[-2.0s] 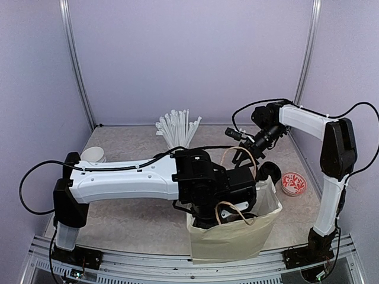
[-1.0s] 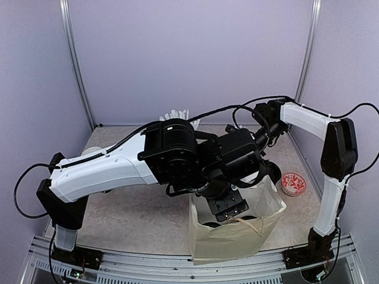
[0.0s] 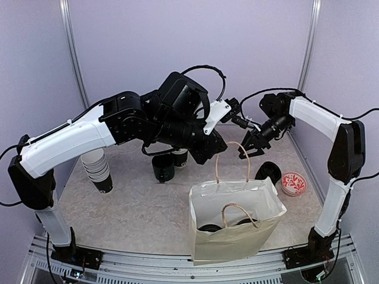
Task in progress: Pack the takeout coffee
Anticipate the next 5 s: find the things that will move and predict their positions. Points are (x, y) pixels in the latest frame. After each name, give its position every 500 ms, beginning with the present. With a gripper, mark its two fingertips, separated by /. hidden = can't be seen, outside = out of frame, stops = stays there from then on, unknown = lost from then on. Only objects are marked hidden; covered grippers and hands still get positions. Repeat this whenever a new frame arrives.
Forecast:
cream paper bag with handles: (234, 221) (228, 205) (227, 203) (226, 210) (225, 217) (223, 230) (222, 243) (224, 229) (226, 203) (227, 197) (227, 197)
coffee cup with black lid: (210, 234) (206, 214) (204, 210) (203, 213) (202, 218) (201, 227) (200, 236) (201, 226) (203, 210) (204, 205) hidden
coffee cup with black lid: (245, 228) hidden (240, 216) (240, 218) (239, 222) (238, 230) (238, 239) (234, 230) (236, 215) hidden hidden
robot's left gripper: (223, 146)/(226, 149) (232, 138)/(232, 138) (238, 163)/(238, 163) (230, 180)/(230, 180) (233, 204)/(233, 204) (228, 210)/(228, 211) (225, 213)/(225, 213) (230, 179)/(230, 179) (227, 145)/(228, 146) (221, 131)/(230, 143) (174, 100)/(188, 107)
robot's right gripper: (241, 157)/(240, 151) (244, 151)/(245, 146) (243, 152)/(243, 147) (242, 152)/(243, 147) (238, 154)/(238, 150) (234, 160)/(235, 155) (234, 160)/(234, 154) (235, 162)/(235, 156) (238, 161)/(239, 155) (243, 157)/(244, 151) (252, 140)/(257, 133)

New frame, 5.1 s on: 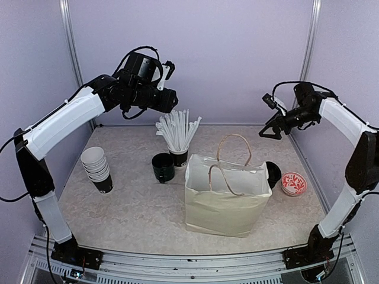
white paper-wrapped straw: (171, 138) (171, 138) (171, 138) (172, 135) (184, 112) (193, 105) (230, 154) (237, 178) (233, 179) stops
robot's left gripper: (165, 99)/(178, 103) (168, 117)/(180, 118) (171, 122)/(179, 123) (177, 117)/(177, 117) (175, 84)/(175, 84) (166, 60)/(167, 60) (229, 119)/(229, 119) (221, 126)/(232, 134) (174, 93)/(184, 95) (181, 103)/(190, 104) (186, 107)/(194, 108)
robot's right gripper: (259, 135)/(266, 126) (275, 136)/(284, 132) (275, 133)/(283, 129) (275, 133)/(282, 129) (275, 133)/(282, 129) (275, 133)/(282, 129) (275, 134)/(282, 129) (275, 135)/(282, 130) (274, 137)/(281, 133) (274, 139)/(280, 134) (273, 140)/(279, 136)

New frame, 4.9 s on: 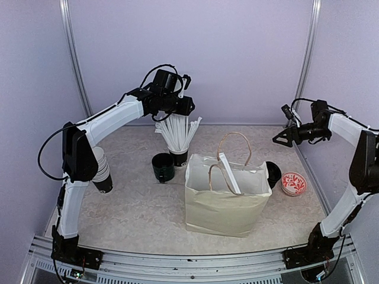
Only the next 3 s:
white paper-wrapped straw: (185, 136) (186, 136) (188, 122) (188, 80) (209, 124) (236, 168) (214, 183)
robot's left gripper: (186, 107)/(194, 108) (190, 110)/(191, 110) (195, 90)/(195, 90) (175, 34)/(175, 34) (208, 80)/(209, 80) (247, 134)/(251, 136) (198, 102)/(217, 113)
robot's right gripper: (274, 140)/(280, 136) (273, 141)/(278, 137) (272, 142)/(278, 137) (271, 142)/(277, 137) (271, 142)/(276, 138) (271, 143)/(276, 138) (277, 124)/(286, 116)

